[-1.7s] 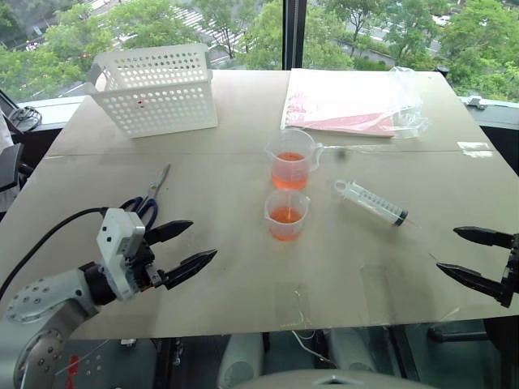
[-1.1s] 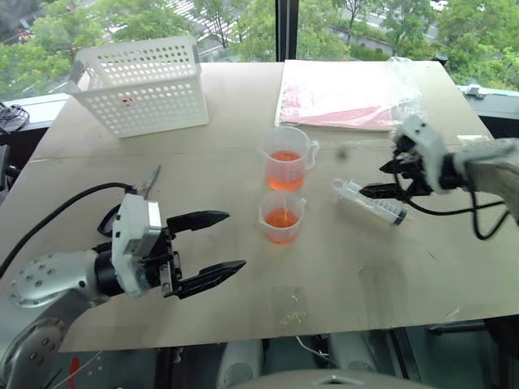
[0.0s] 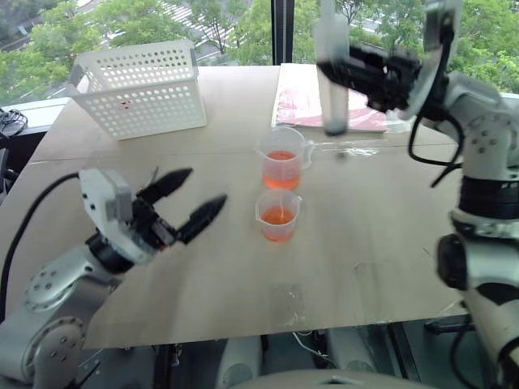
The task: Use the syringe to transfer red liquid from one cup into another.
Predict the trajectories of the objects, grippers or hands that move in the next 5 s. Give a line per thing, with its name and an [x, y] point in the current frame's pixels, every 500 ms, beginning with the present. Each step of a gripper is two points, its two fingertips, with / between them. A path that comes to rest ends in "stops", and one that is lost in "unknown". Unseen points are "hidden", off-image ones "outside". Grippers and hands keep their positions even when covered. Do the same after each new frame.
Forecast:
clear plastic syringe: [332, 69] [309, 93] [286, 118] [271, 133] [272, 134] [277, 133] [278, 130] [271, 124] [263, 115] [263, 99] [268, 86]
left gripper: [193, 169]/[227, 195] [202, 126]/[233, 155] [211, 83]/[238, 115] [232, 61]/[254, 95] [261, 67]/[275, 99] [278, 78]/[285, 94] [283, 80]/[287, 86] [271, 68]/[276, 77] [238, 61]/[247, 73] [208, 71]/[221, 81] [203, 93]/[214, 103]
right gripper: [326, 47]/[316, 64] [305, 73]/[294, 88] [285, 99]/[271, 112] [272, 115]/[256, 127] [273, 117]/[258, 130] [277, 114]/[263, 126] [279, 112]/[265, 123] [272, 110]/[258, 123] [263, 104]/[249, 119] [263, 88]/[248, 102] [270, 76]/[252, 90]

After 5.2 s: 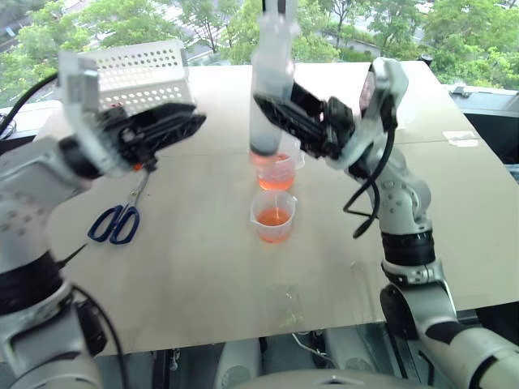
clear plastic syringe: [271, 88] [273, 150] [274, 174] [272, 179] [272, 174] [271, 183] [271, 183] [281, 149] [274, 140] [268, 131] [250, 120]
left gripper: [197, 106]/[207, 118] [192, 209]/[199, 228] [205, 179]/[223, 217] [233, 116]/[254, 156] [273, 123]/[277, 130] [270, 137]/[275, 144] [270, 139]/[274, 147] [249, 110]/[265, 138] [258, 121]/[272, 144] [267, 131]/[278, 150] [264, 130]/[275, 144]
right gripper: [274, 79]/[253, 96] [274, 138]/[258, 156] [273, 162]/[260, 181] [270, 166]/[257, 187] [272, 161]/[259, 180] [270, 169]/[257, 189] [270, 165]/[257, 184] [283, 133]/[265, 152] [277, 124]/[262, 149] [271, 115]/[259, 147] [276, 112]/[268, 156]

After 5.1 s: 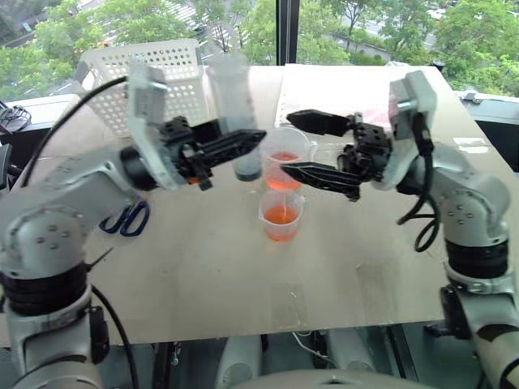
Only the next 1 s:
clear plastic syringe: [236, 116] [175, 178] [201, 204]
left gripper: [253, 120]/[267, 133] [190, 182]/[199, 186] [208, 202]/[214, 207]
right gripper: [286, 117]/[280, 166] [373, 164]/[365, 217] [379, 192]/[365, 244]

